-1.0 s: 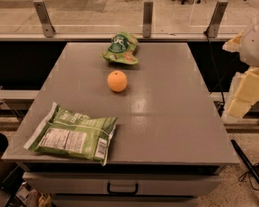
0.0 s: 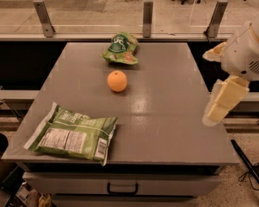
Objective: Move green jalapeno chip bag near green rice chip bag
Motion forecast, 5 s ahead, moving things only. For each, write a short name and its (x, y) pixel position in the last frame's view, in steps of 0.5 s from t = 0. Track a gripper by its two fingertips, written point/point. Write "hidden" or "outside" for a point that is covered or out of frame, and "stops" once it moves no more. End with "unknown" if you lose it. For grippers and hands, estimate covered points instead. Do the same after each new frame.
green jalapeno chip bag: (72, 134) (72, 134) (72, 134) (72, 134) (72, 134) (72, 134) (72, 134) (70, 133) (67, 131) (63, 128) (62, 126)
robot gripper: (203, 56)/(206, 123) (179, 69)/(181, 135) (154, 82)/(156, 148) (145, 86)/(144, 153) (135, 90)/(131, 157) (124, 94)/(116, 162) (108, 99)/(96, 166) (97, 107)/(83, 169) (88, 116)/(76, 161) (85, 120)/(76, 152) (83, 121)/(76, 145)

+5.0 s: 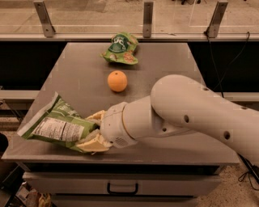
green jalapeno chip bag: (62, 126) (62, 125) (74, 116) (93, 104) (113, 92) (134, 78) (146, 58) (152, 43) (153, 40) (158, 49) (163, 54)
robot gripper: (83, 121)/(76, 145) (85, 120)/(77, 143) (96, 111)/(88, 132) (115, 99)/(106, 119) (135, 88)/(126, 107) (157, 75)/(146, 92) (168, 54)/(156, 69) (170, 39)/(159, 51) (166, 36)/(155, 45) (170, 44)/(160, 53) (174, 49)/(164, 58)

